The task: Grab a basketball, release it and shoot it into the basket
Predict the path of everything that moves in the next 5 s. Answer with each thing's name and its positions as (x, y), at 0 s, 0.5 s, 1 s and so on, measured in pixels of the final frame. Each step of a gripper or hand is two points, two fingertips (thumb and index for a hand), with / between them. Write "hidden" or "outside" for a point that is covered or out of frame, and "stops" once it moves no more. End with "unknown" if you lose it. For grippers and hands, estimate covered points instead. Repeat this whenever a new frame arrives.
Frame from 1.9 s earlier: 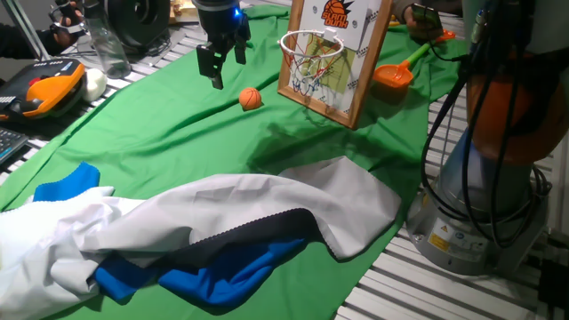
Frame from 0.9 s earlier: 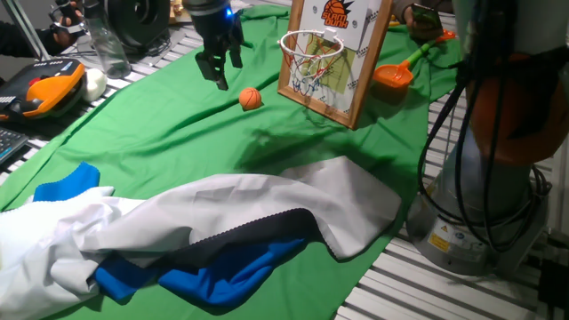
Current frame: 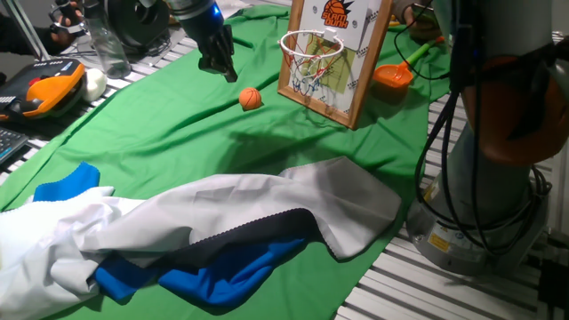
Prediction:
human hand on the left: (68, 20)/(72, 32) (67, 19)/(72, 32) (66, 18)/(70, 31) (59, 17)/(64, 29) (45, 13)/(50, 21) (40, 4)/(47, 11) (41, 2)/(47, 7) (47, 3)/(54, 10) (55, 5)/(62, 13) (60, 7)/(66, 16) (60, 8)/(66, 17)
gripper: (233, 79)/(234, 79) (234, 79)/(234, 79) (234, 79)/(234, 79) (233, 78)/(233, 78) (234, 78)/(234, 78) (234, 78)/(234, 78) (227, 85)/(233, 74) (231, 89)/(241, 71) (240, 93)/(250, 73) stops

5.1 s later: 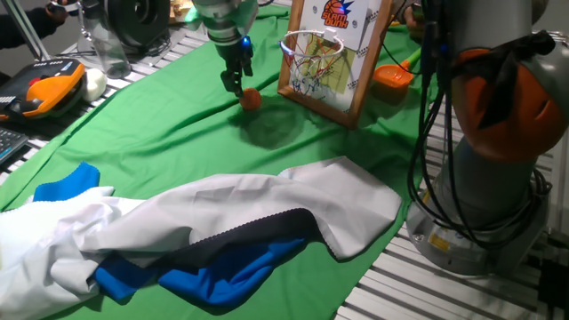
small orange basketball: (250, 99) (250, 99) (250, 99) (250, 99) (250, 99) (248, 94) (244, 82) (244, 67) stops
human hand on the left: (60, 8)/(66, 17) (49, 5)/(55, 12) (51, 8)/(57, 16) (52, 9)/(58, 18) (52, 9)/(59, 18) (48, 7)/(55, 14) (39, 1)/(46, 5) (39, 1)/(46, 6) (44, 12)/(51, 22) stops
gripper: (241, 95)/(249, 76) (239, 94)/(250, 75) (239, 96)/(250, 77) (242, 101)/(253, 83) (244, 104)/(252, 89) (243, 99)/(251, 86) (238, 88)/(247, 74) (237, 74)/(246, 60) (236, 70)/(246, 56) stops

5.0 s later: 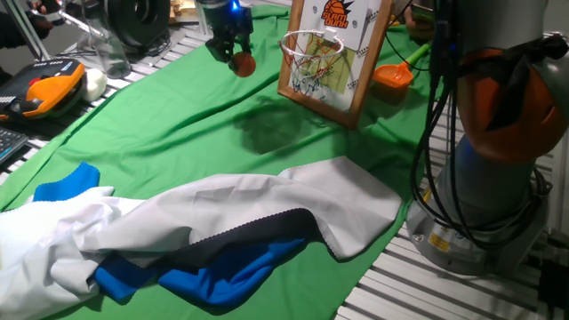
small orange basketball: (244, 65) (252, 45) (256, 25) (256, 25) (255, 25) (255, 25) (272, 16) (287, 24) (295, 28) stops
human hand on the left: (45, 13)/(52, 25) (48, 9)/(55, 17) (48, 5)/(55, 12) (46, 6)/(53, 12) (44, 6)/(51, 12) (43, 7)/(49, 14) (46, 6)/(53, 12) (52, 8)/(59, 14) stops
gripper: (235, 69)/(247, 55) (244, 49)/(256, 35) (250, 30)/(260, 14) (248, 29)/(259, 14) (247, 29)/(259, 14) (248, 29)/(260, 14) (269, 20)/(280, 5) (284, 30)/(292, 14) (290, 33)/(298, 18) stops

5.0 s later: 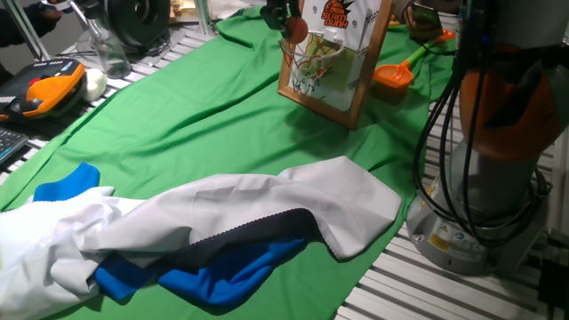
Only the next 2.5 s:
small orange basketball: (294, 30) (284, 88) (219, 182) (212, 146) (209, 109) (210, 93)
human hand on the left: (54, 9)/(61, 15) (53, 9)/(60, 15) (51, 11)/(58, 18) (49, 14)/(56, 25) (40, 21)/(47, 31) (41, 25)/(48, 36)
gripper: (289, 35)/(297, 19) (286, 37)/(299, 15) (281, 40)/(292, 23) (276, 46)/(281, 40) (267, 58)/(267, 58) (271, 72)/(271, 72)

